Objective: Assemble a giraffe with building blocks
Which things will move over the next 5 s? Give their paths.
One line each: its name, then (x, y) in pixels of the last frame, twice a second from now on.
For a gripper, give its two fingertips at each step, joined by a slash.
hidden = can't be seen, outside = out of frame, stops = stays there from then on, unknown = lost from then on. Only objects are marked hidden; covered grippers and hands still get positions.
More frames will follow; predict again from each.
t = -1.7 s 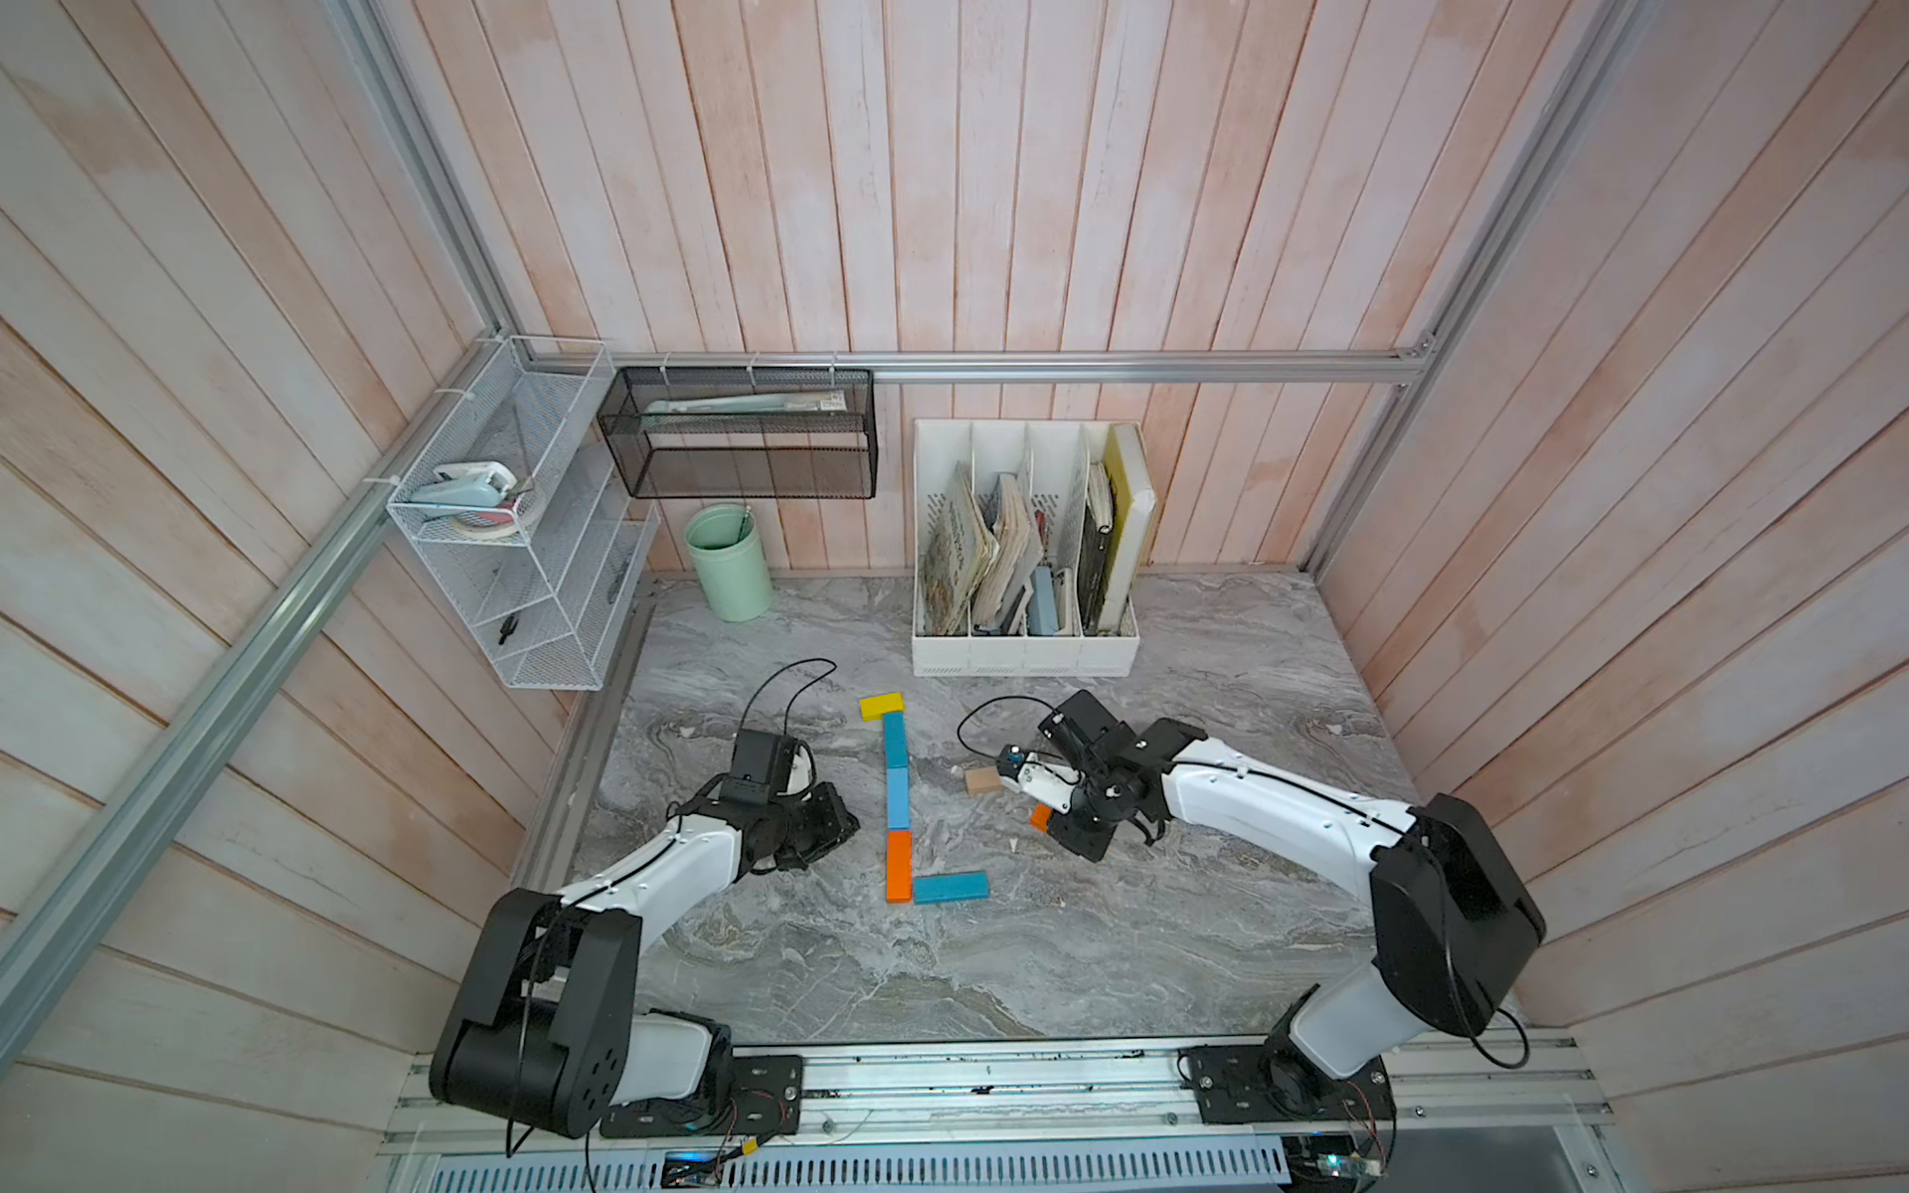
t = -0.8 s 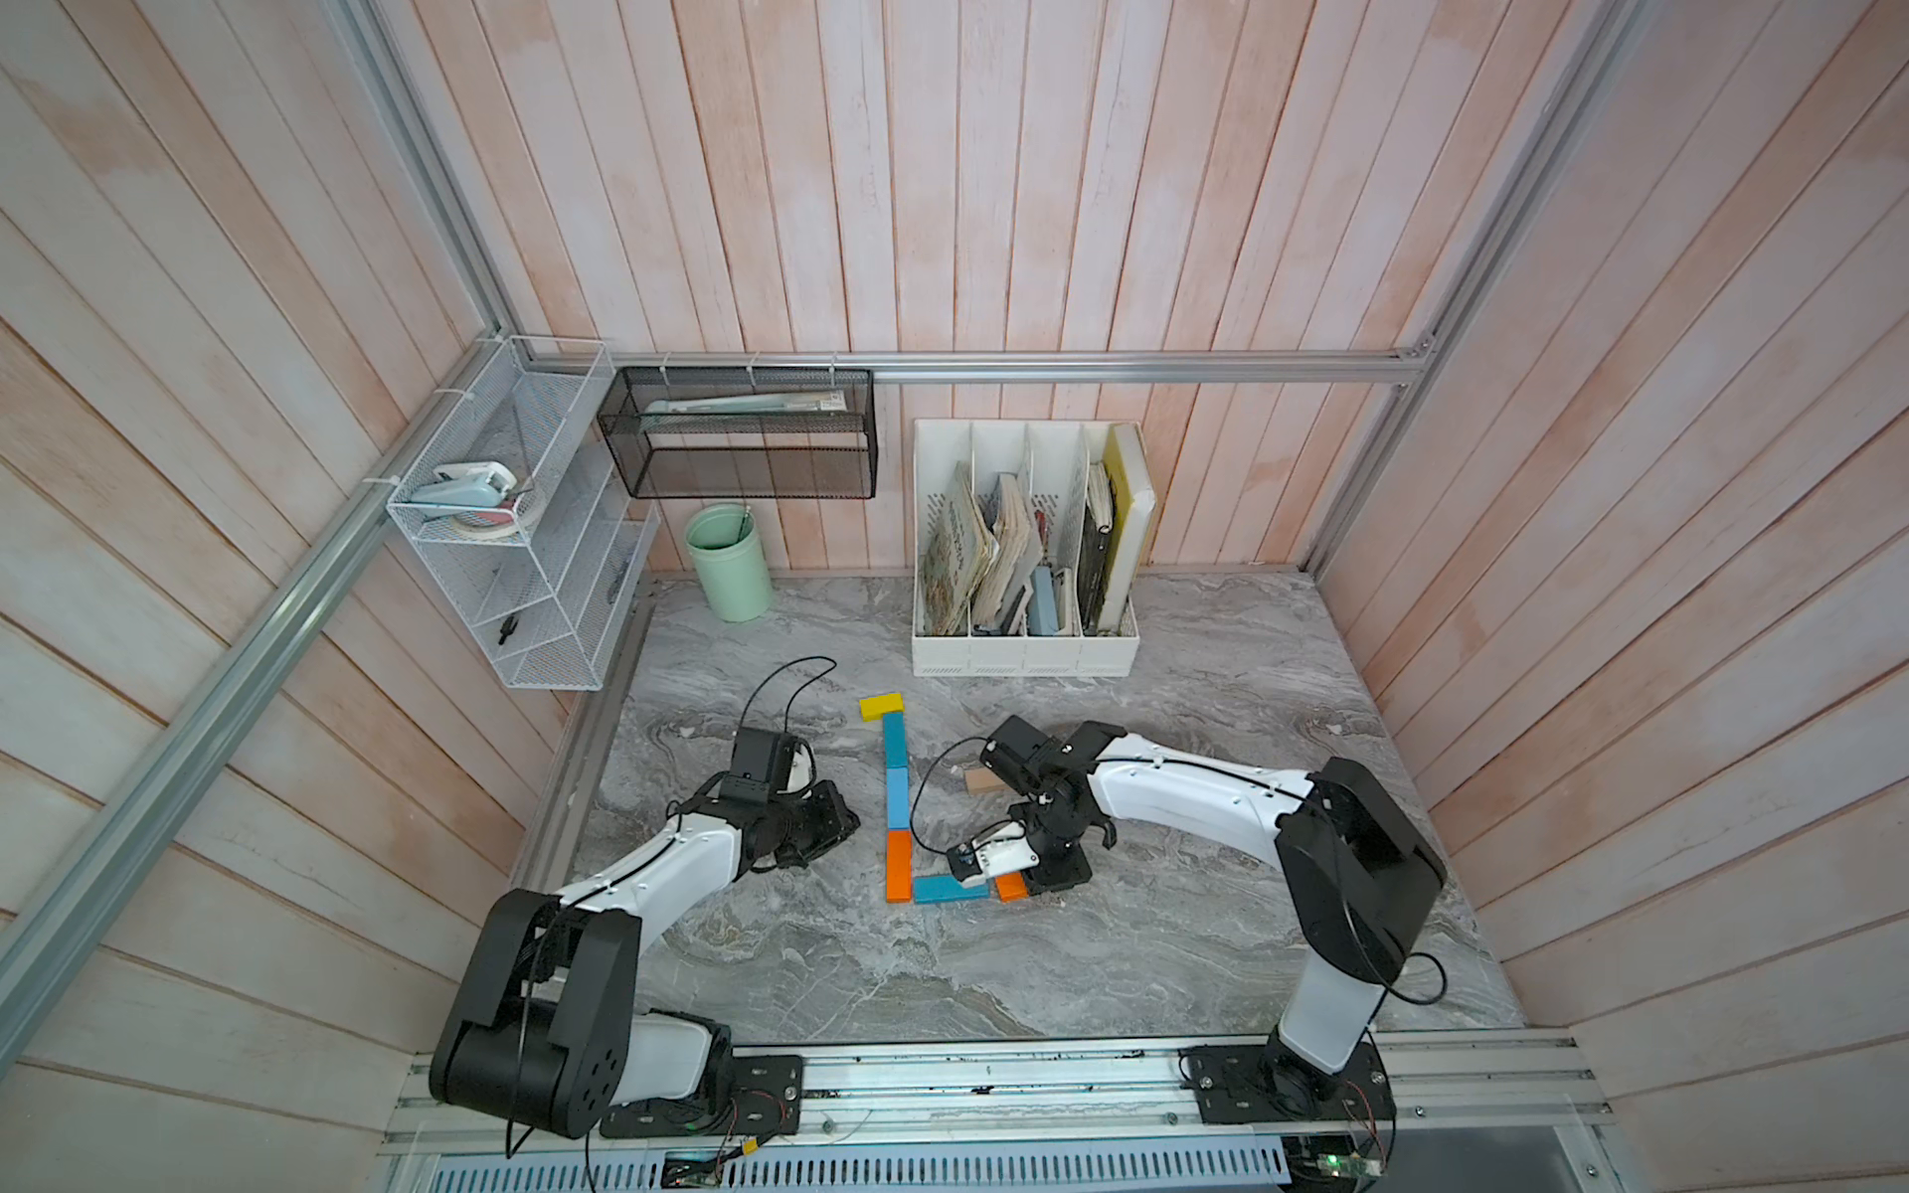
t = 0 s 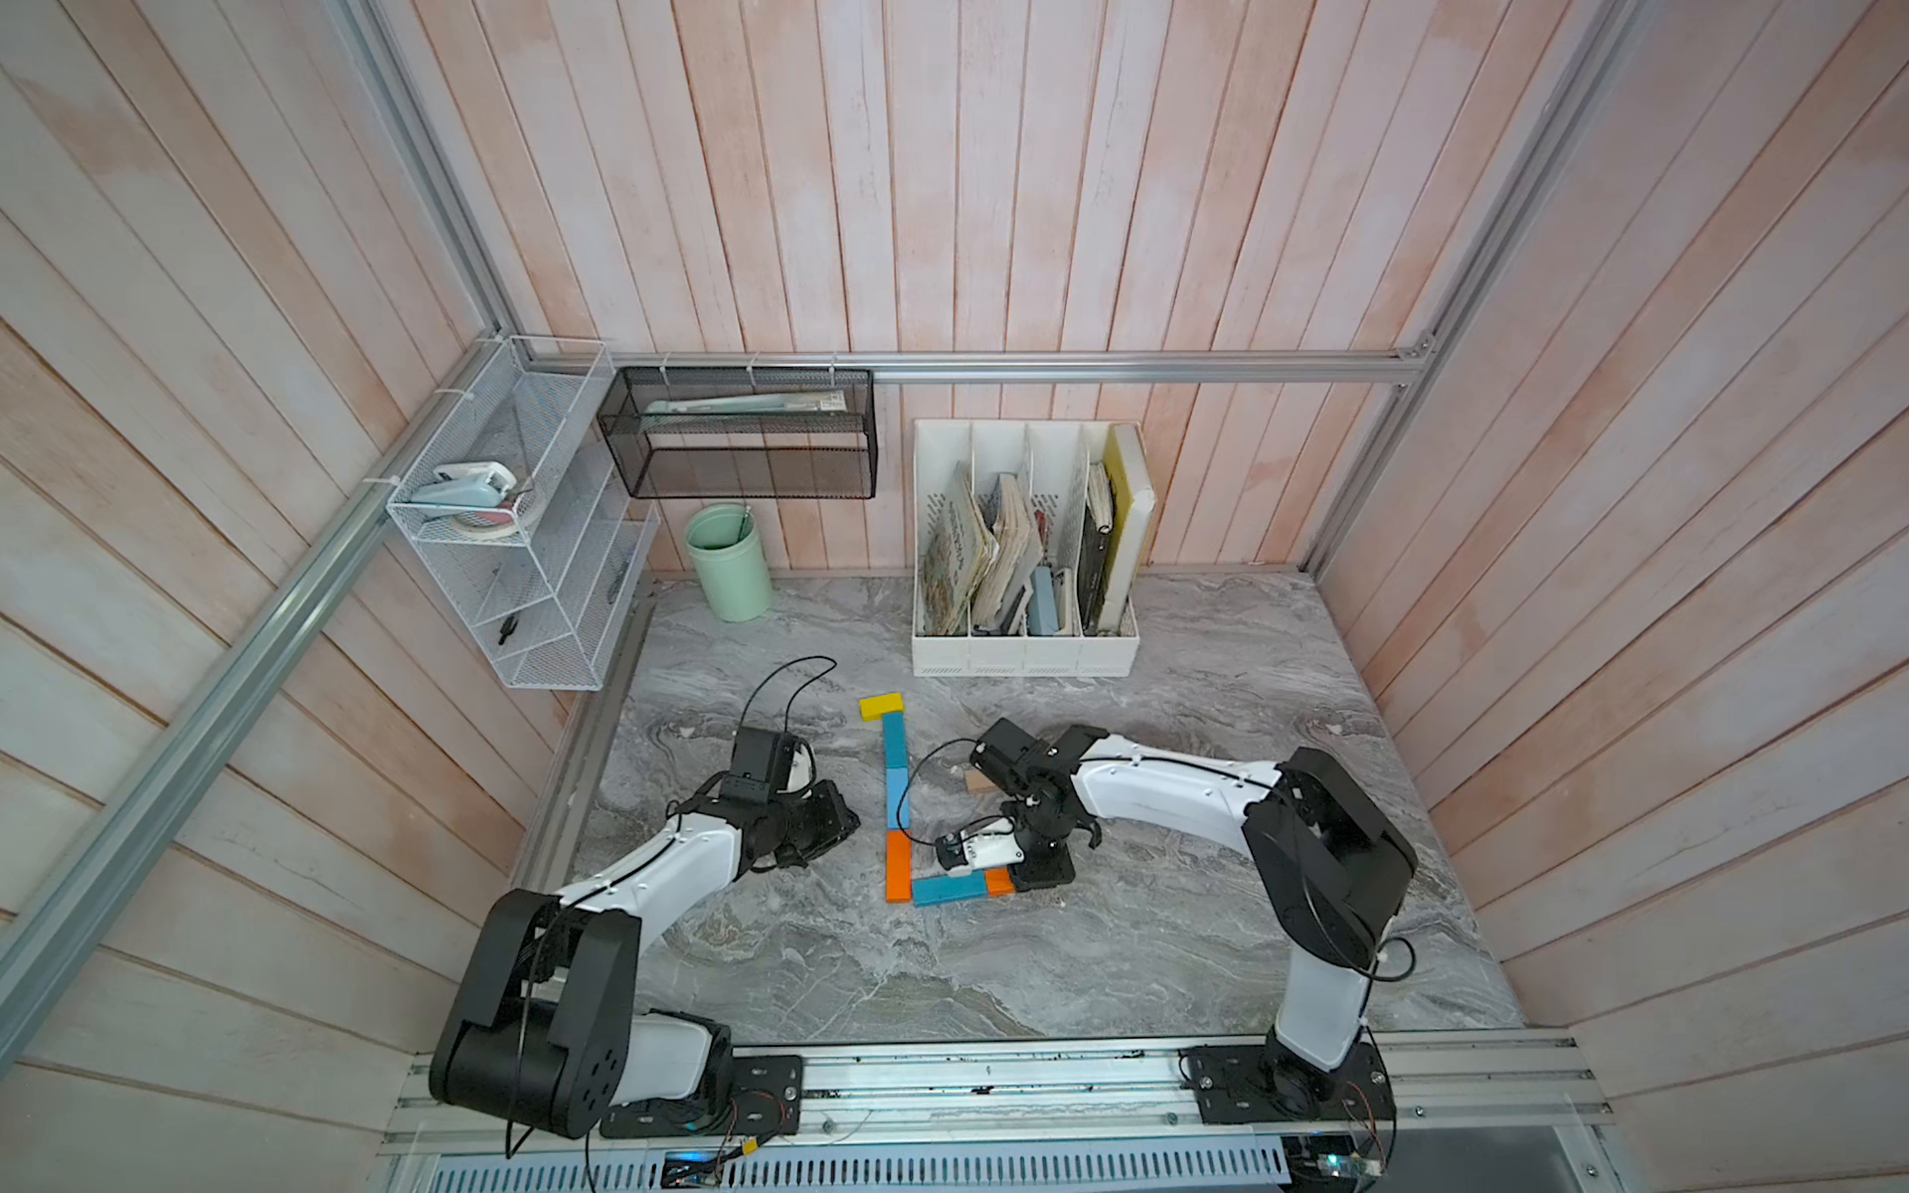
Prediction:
robot's left gripper: (852, 826)/(858, 822) (852, 826)/(858, 822) (851, 825)/(858, 821) (851, 833)/(857, 829) (851, 833)/(858, 829) (851, 830)/(858, 826) (851, 830)/(858, 826) (851, 830)/(858, 826) (865, 873)/(871, 870) (872, 881)/(877, 878) (869, 891)/(875, 888)
robot's right gripper: (1020, 889)/(1015, 870) (1037, 918)/(1021, 845) (1003, 749)/(1050, 684) (1085, 799)/(1086, 798) (1080, 853)/(1081, 853) (1073, 879)/(1074, 879) (1059, 879)/(1060, 879) (1071, 872)/(1073, 872) (1035, 810)/(1036, 810) (981, 815)/(982, 815) (950, 836)/(951, 836)

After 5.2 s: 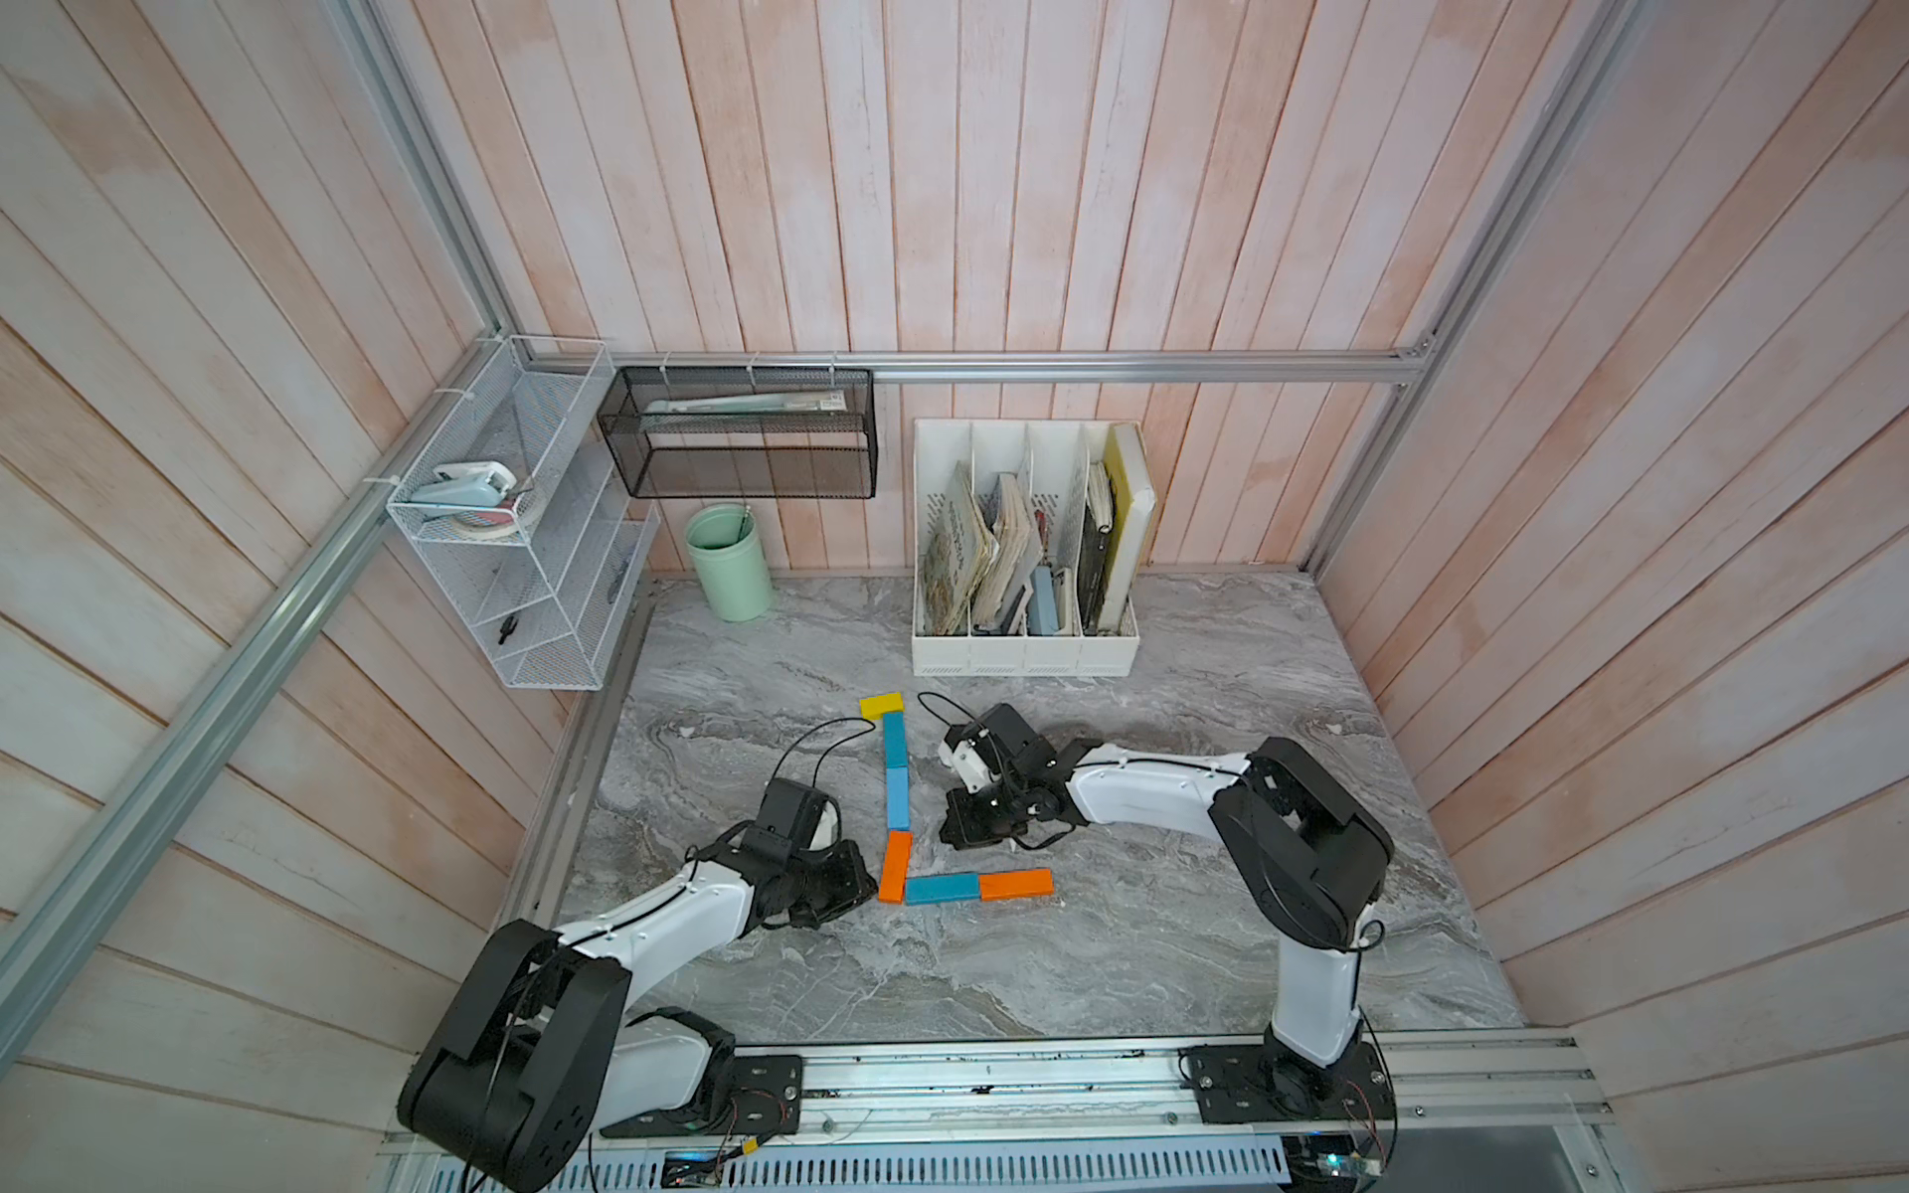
robot's left gripper: (870, 892)/(876, 889) (876, 893)/(882, 890) (869, 884)/(876, 881) (876, 863)/(882, 860) (874, 863)/(881, 860) (871, 878)/(878, 875) (877, 881)/(884, 878) (878, 885)/(884, 882) (836, 875)/(857, 865) (862, 806)/(882, 797) (969, 683)/(997, 690)
robot's right gripper: (941, 838)/(942, 837) (934, 843)/(935, 843) (937, 838)/(938, 838) (950, 804)/(951, 804) (958, 813)/(959, 813) (954, 823)/(955, 823) (954, 826)/(955, 826) (945, 841)/(946, 840) (993, 751)/(1016, 747) (998, 749)/(1059, 727) (1078, 731)/(1149, 731)

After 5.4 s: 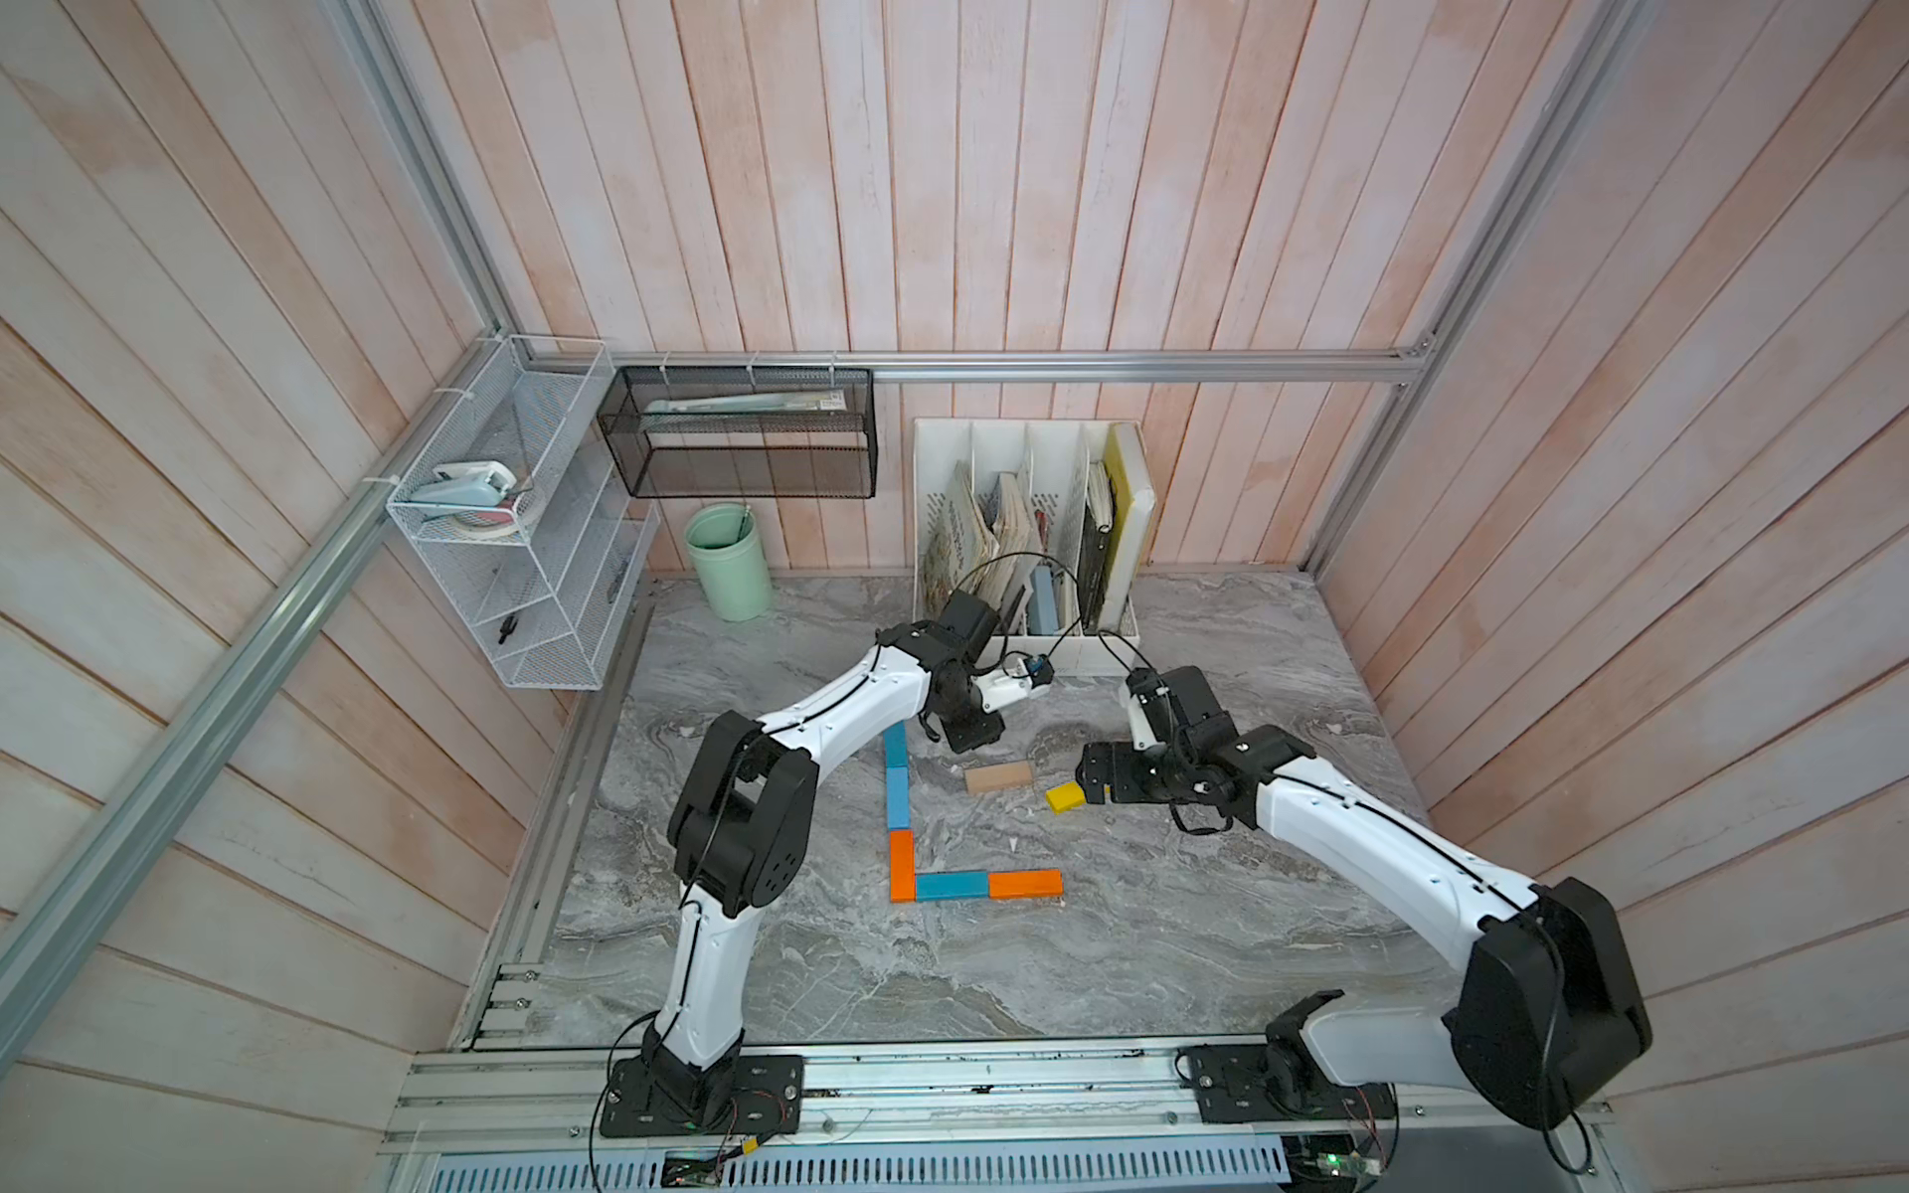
plain wooden block: (999, 775) (999, 775) (999, 775) (999, 775) (1006, 751) (1006, 734) (1005, 731) (1007, 731) (1008, 731) (1005, 748) (918, 874)
robot's left gripper: (985, 718)/(994, 740) (996, 765)/(997, 788) (1003, 765)/(1004, 788) (1000, 774)/(1000, 775) (996, 752)/(1000, 778) (1009, 699)/(1017, 733) (998, 722)/(1006, 754) (999, 730)/(1007, 760) (1001, 736)/(1006, 754) (1004, 741)/(1016, 761) (909, 888)/(929, 904)
robot's right gripper: (1079, 775)/(1148, 775) (1084, 780)/(1150, 782) (1093, 786)/(1159, 789) (1091, 790)/(1154, 794) (1090, 796)/(1153, 799) (1090, 797)/(1152, 800) (1088, 799)/(1150, 802) (1089, 811)/(1150, 814) (1089, 814)/(1148, 817) (1099, 801)/(1159, 801) (1082, 812)/(1141, 809)

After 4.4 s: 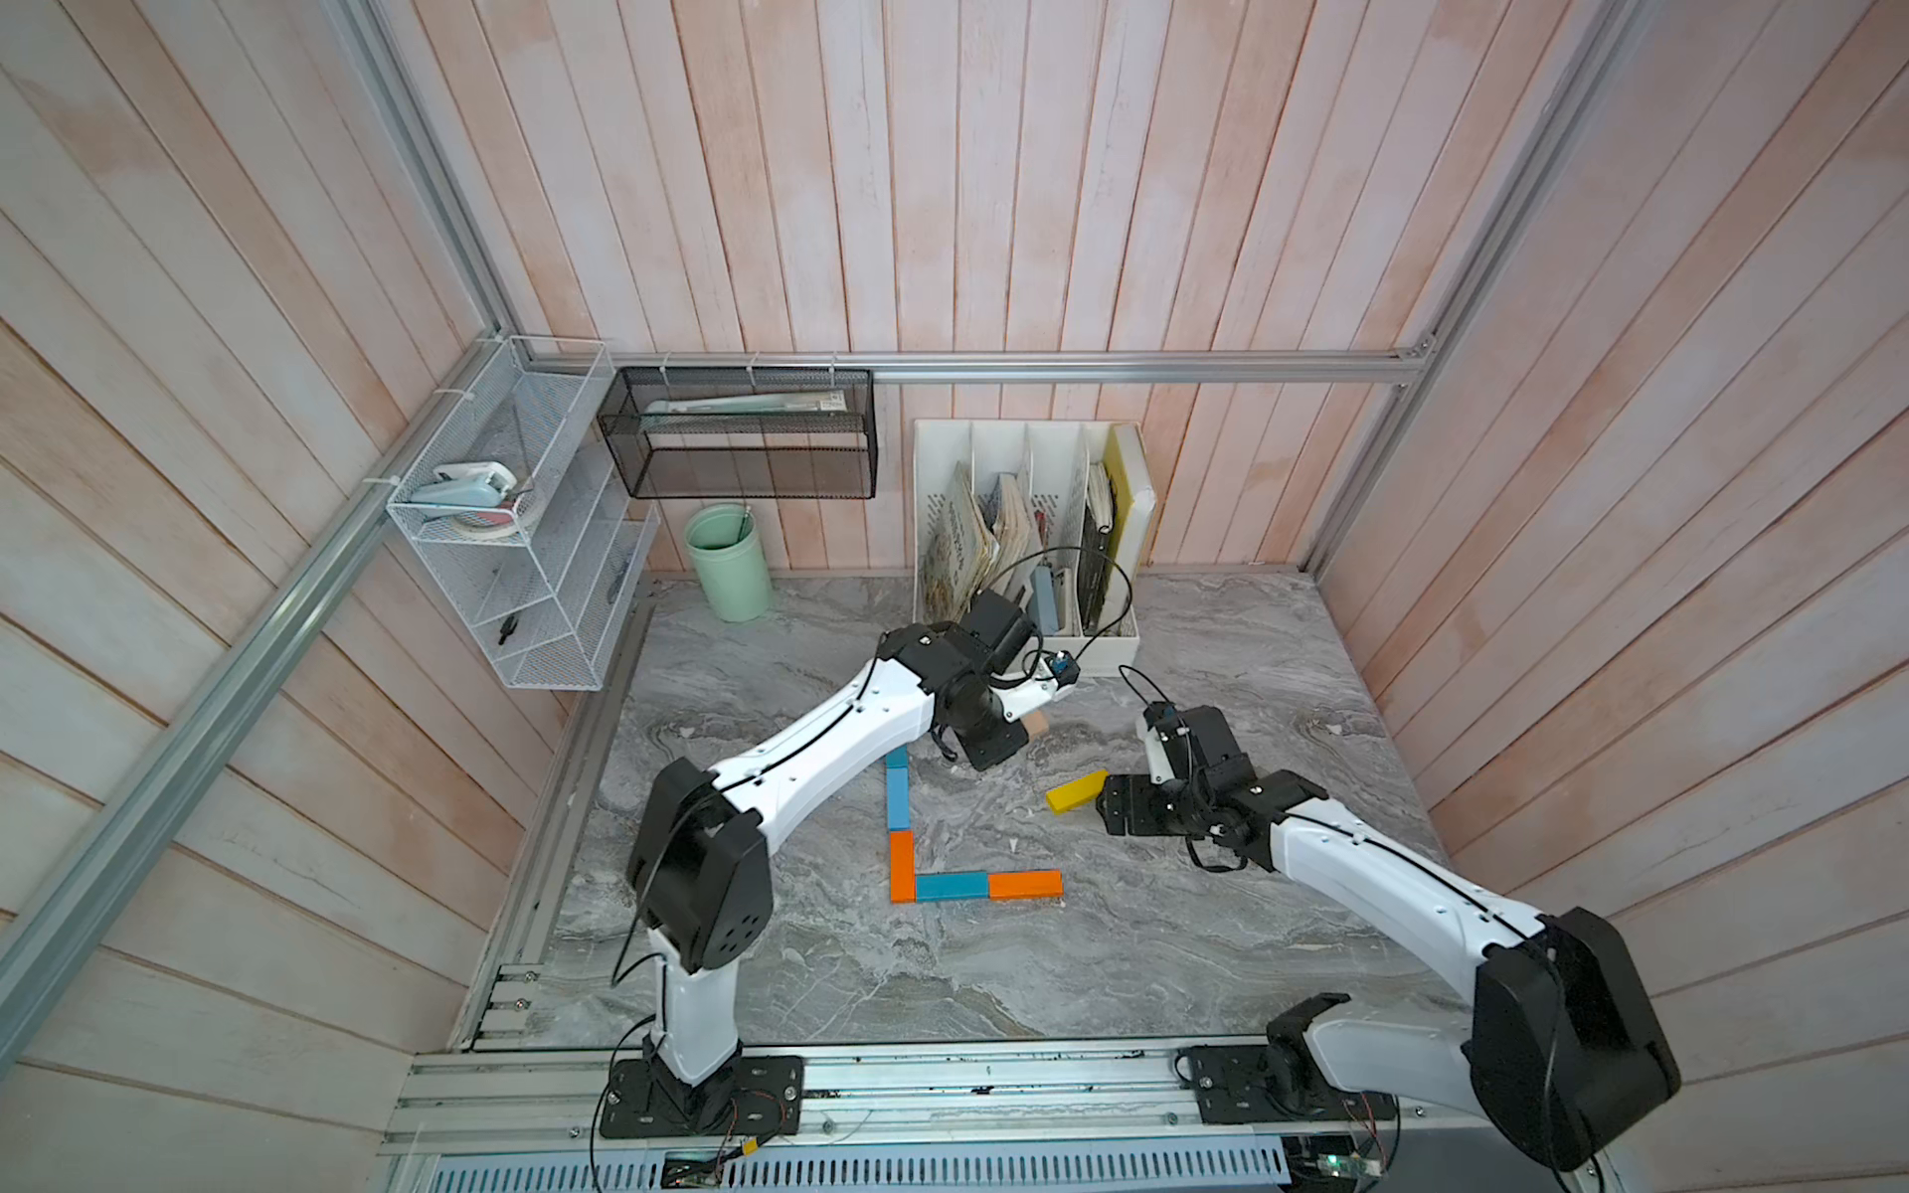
plain wooden block: (1017, 731) (930, 857) (884, 932) (886, 939) hidden hidden hidden hidden (883, 945) stops
robot's left gripper: (1000, 730)/(1011, 750) (918, 878)/(937, 895) (897, 923)/(919, 935) (867, 962)/(892, 968) (871, 943)/(896, 947) (872, 953)/(896, 958) (873, 953)/(896, 957) (871, 949)/(896, 954) (864, 945)/(902, 952) (899, 785)/(931, 785) (886, 797)/(912, 798)
robot's right gripper: (1099, 803)/(1159, 803) (1082, 811)/(1142, 809) (1084, 808)/(1146, 805) (1083, 805)/(1145, 801) (1083, 805)/(1145, 801) (1082, 805)/(1144, 801) (1082, 805)/(1144, 801) (1082, 806)/(1144, 802) (1081, 806)/(1144, 801) (1071, 780)/(1125, 777) (1027, 759)/(1074, 774)

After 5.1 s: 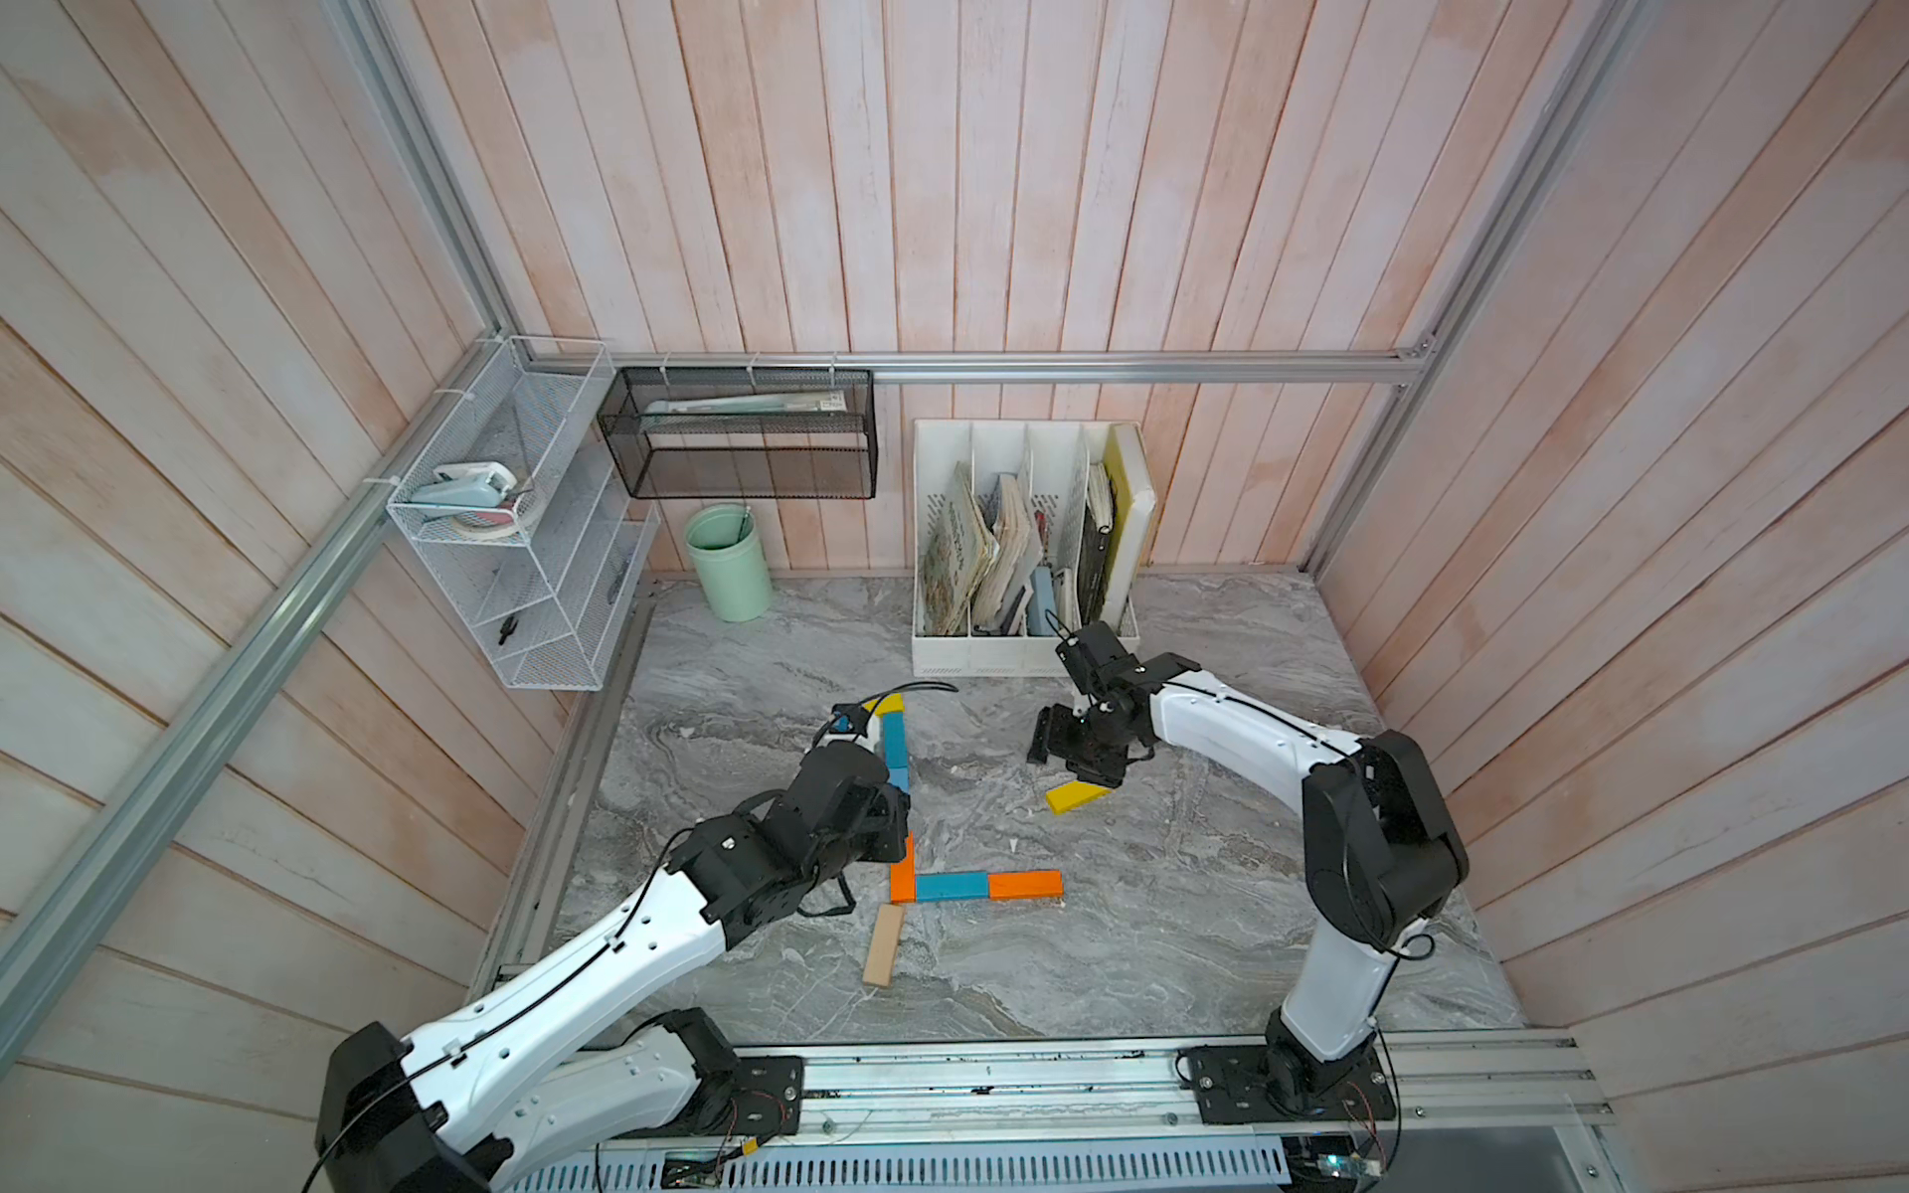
long yellow block: (1080, 790) (1080, 790) (1085, 792) (1088, 806) (1087, 867) (1086, 926) (1083, 940) stops
robot's left gripper: (881, 801)/(907, 802) (877, 799)/(903, 800) (880, 801)/(906, 803) (884, 806)/(910, 808) (892, 807)/(918, 809) (885, 808)/(911, 810) (883, 808)/(909, 810) (885, 802)/(911, 804) (885, 802)/(912, 804) (880, 810)/(905, 812) (872, 899)/(873, 899)
robot's right gripper: (1030, 758)/(1077, 776) (1044, 789)/(1087, 822) (1060, 799)/(1098, 837) (1080, 790)/(1095, 804) (1048, 706)/(1068, 706) (1079, 930)/(1097, 919) (1077, 960)/(1096, 949) (1070, 949)/(1088, 938) (1063, 951)/(1086, 937) (1031, 917)/(1094, 881) (1050, 884)/(1078, 870)

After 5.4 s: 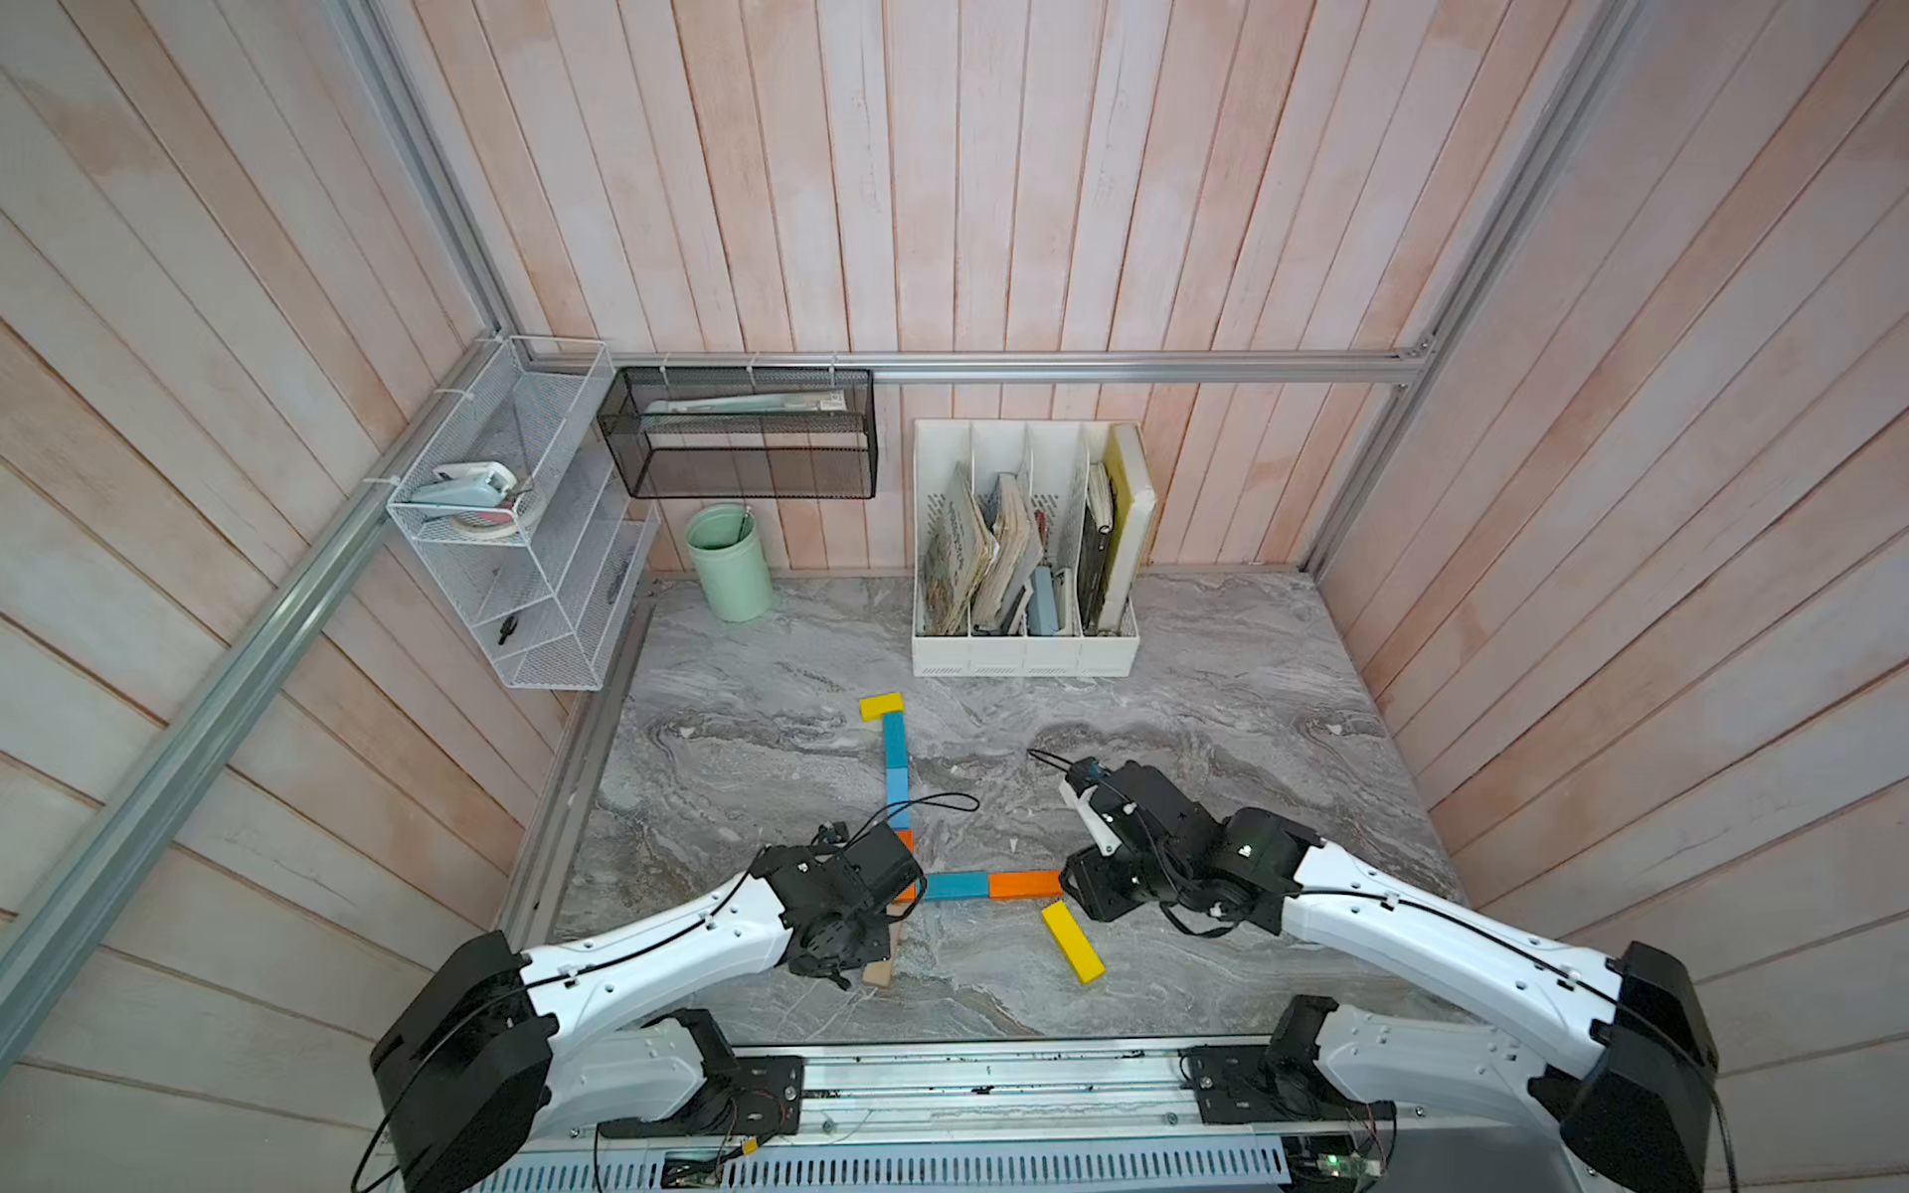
robot's left gripper: (853, 945)/(853, 945) (861, 943)/(862, 943) (865, 941)/(865, 941) (872, 938)/(872, 938) (876, 933)/(877, 933) (868, 926)/(868, 926) (823, 673)/(835, 665) (847, 678)/(847, 678) (848, 712)/(848, 712) stops
robot's right gripper: (1062, 880)/(1094, 865) (1068, 879)/(1097, 866) (1065, 883)/(1091, 871) (1065, 883)/(1091, 871) (1065, 884)/(1091, 872) (1063, 883)/(1090, 871) (1019, 785)/(1036, 779) (937, 665)/(938, 665) (928, 684)/(929, 684) (927, 705)/(928, 705) (902, 725)/(902, 724)

